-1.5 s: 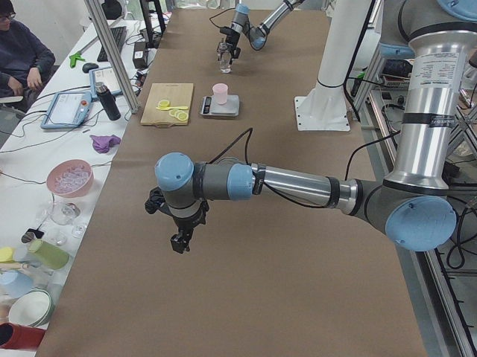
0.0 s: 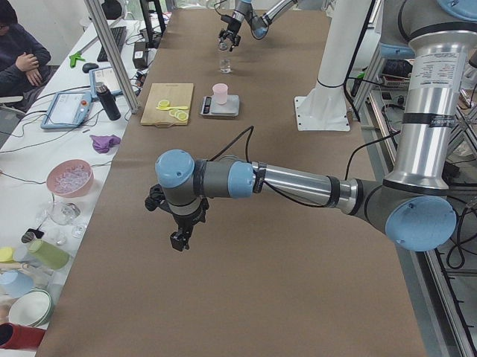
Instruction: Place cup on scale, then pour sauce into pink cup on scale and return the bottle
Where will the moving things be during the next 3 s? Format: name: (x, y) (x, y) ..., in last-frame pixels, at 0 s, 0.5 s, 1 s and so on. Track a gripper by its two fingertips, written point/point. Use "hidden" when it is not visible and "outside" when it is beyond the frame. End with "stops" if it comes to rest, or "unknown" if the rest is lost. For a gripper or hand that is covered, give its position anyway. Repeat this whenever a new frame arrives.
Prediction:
robot's right gripper: (230, 54)/(221, 49) (225, 41)/(219, 36) (222, 27)/(221, 21) (223, 19)/(225, 13) (228, 11)/(230, 5) (236, 9)/(237, 2) (232, 8)/(232, 1)

